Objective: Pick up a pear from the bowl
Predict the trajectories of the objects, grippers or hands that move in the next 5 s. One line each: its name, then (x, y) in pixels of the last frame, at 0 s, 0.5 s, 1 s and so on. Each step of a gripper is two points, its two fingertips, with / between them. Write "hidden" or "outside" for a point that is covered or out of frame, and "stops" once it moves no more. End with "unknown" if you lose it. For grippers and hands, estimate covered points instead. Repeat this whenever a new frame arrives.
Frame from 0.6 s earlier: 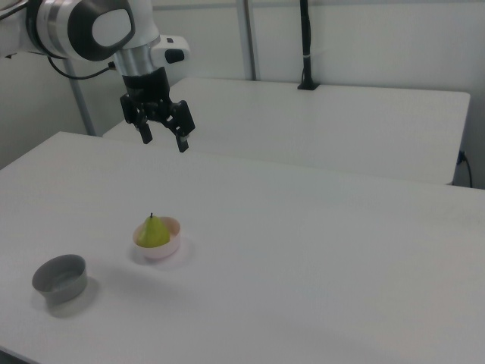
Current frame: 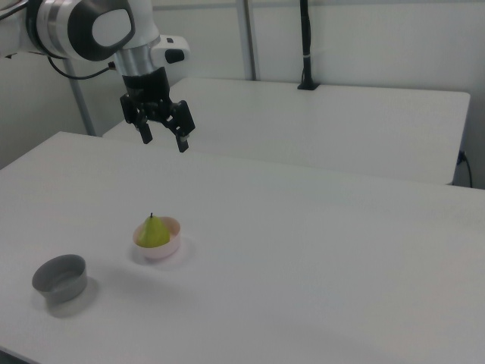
green pear: (153, 234) (153, 234) (153, 234) (153, 234) (153, 234) (155, 228) (159, 212) (163, 195) (180, 181) (199, 167) (227, 192)
gripper: (184, 150)/(151, 143) (185, 151)/(150, 145) (175, 165)/(138, 164) (174, 200)/(140, 200) (170, 222)/(136, 221) (169, 233)/(142, 232) (167, 232)/(145, 231) (171, 202)/(149, 200) (177, 161)/(154, 159) (202, 158)/(178, 156) (247, 191)/(220, 189)

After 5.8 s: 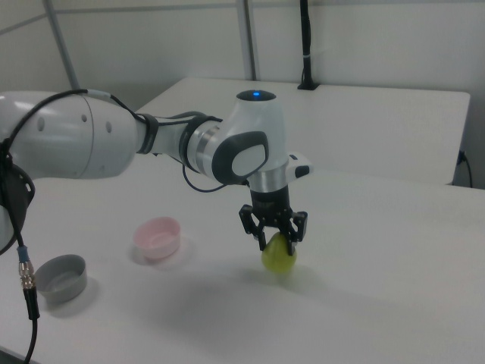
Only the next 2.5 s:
gripper: (291, 252)/(266, 249) (293, 260)/(267, 256) (294, 233)/(258, 225) (228, 165)/(192, 159) (177, 145)/(142, 139) (179, 148)/(144, 141)

